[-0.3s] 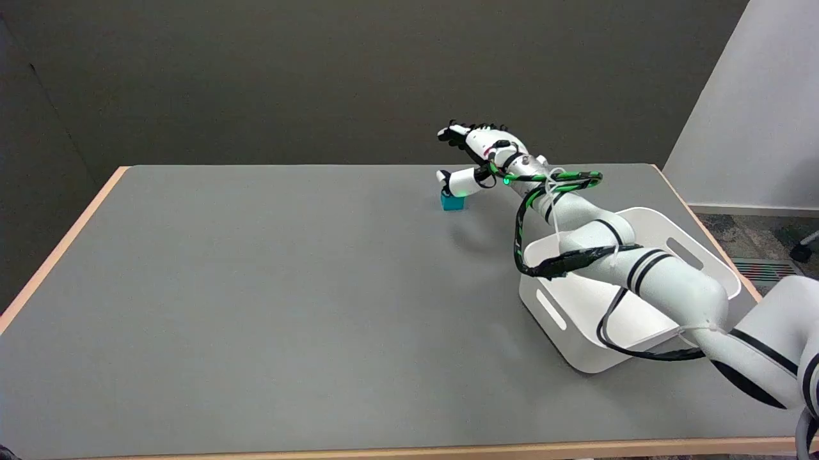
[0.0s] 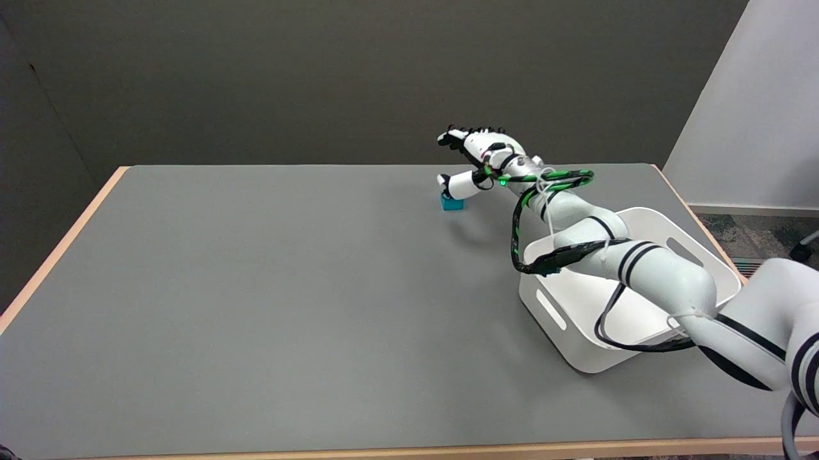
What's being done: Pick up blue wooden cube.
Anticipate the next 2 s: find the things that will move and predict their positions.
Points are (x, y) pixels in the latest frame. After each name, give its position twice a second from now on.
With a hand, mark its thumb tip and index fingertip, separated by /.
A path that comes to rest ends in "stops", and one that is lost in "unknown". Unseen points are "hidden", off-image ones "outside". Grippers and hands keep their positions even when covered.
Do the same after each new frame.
white robot hand: (440, 176)/(439, 141) (443, 195)/(441, 159) (447, 207)/(444, 175) (449, 210)/(447, 184) (444, 210)/(448, 185)

